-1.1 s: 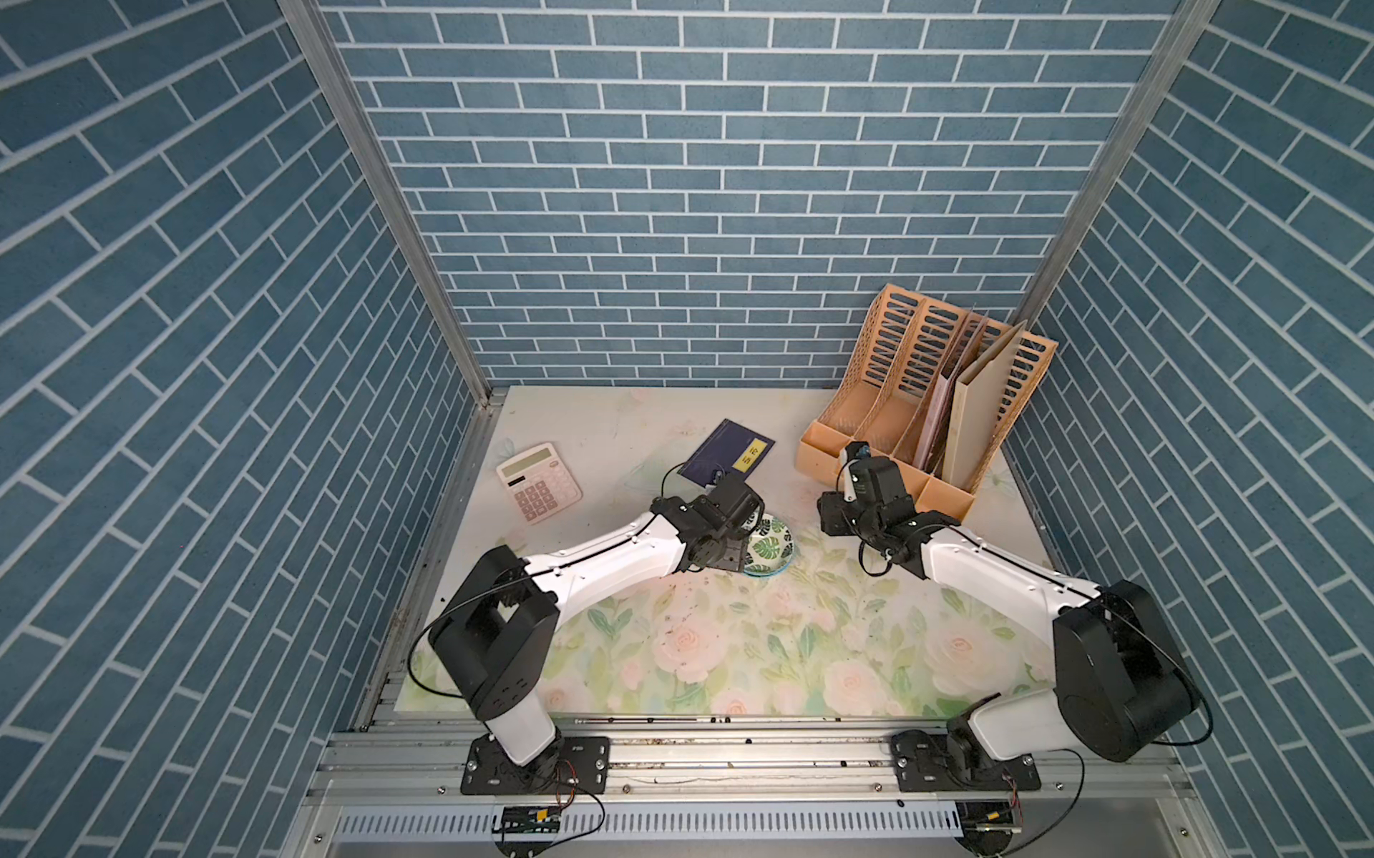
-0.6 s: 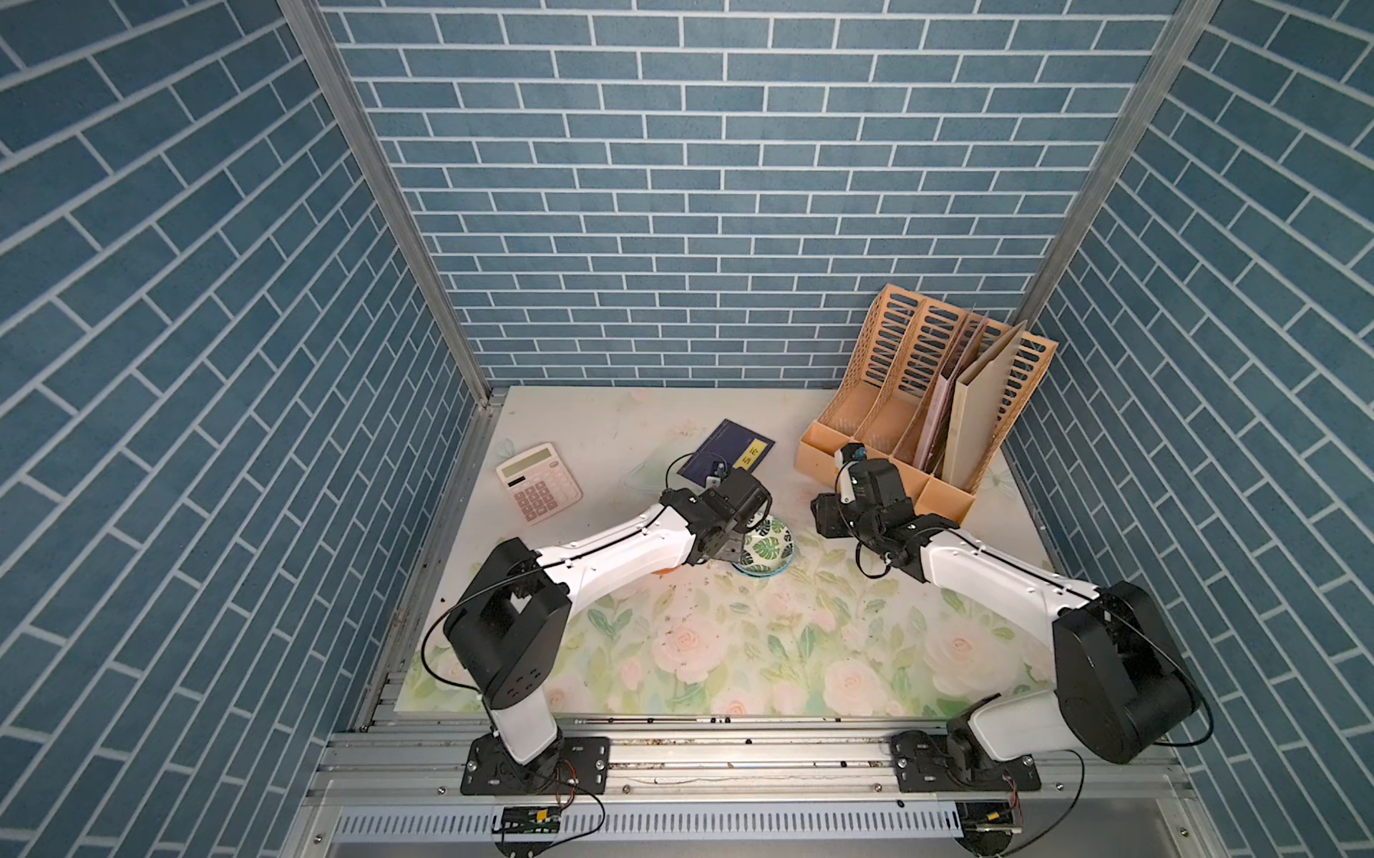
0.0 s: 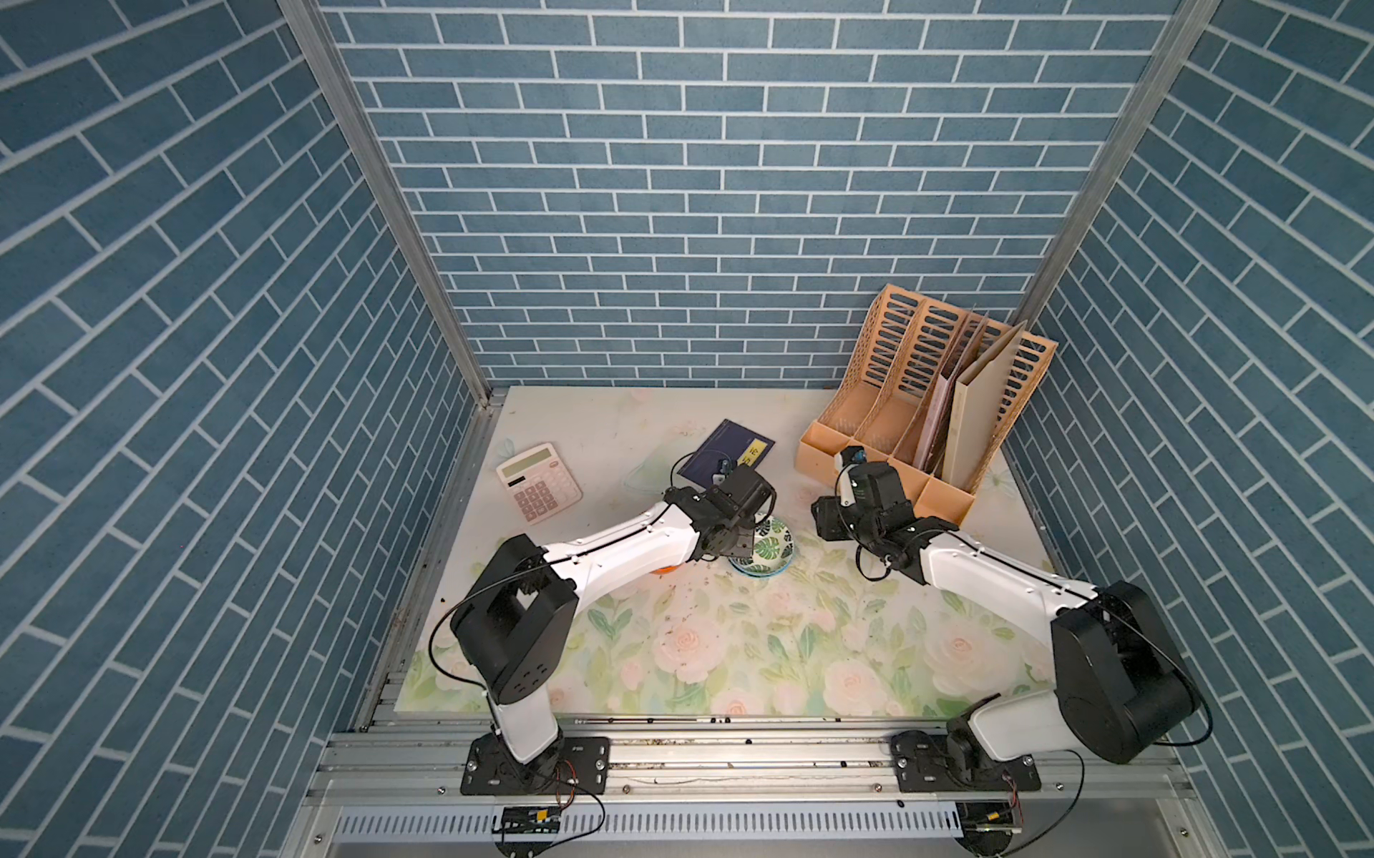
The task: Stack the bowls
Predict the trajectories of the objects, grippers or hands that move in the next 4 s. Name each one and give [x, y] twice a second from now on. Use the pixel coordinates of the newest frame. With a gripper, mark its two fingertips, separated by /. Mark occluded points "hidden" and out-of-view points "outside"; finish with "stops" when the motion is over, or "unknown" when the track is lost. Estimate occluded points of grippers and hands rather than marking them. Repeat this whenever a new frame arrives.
left gripper: [732, 543]/[745, 549] [732, 543]/[745, 549] [732, 541]/[745, 548] [729, 533]/[745, 541] [669, 520]/[703, 523] [522, 500]/[599, 491] [519, 504]/[592, 494] stops
right gripper: [818, 530]/[820, 504] [817, 532]/[819, 506] [815, 535]/[817, 509] [812, 537]/[812, 511] [838, 530]/[855, 510] [908, 508]/[970, 504] [911, 503]/[975, 506] stops

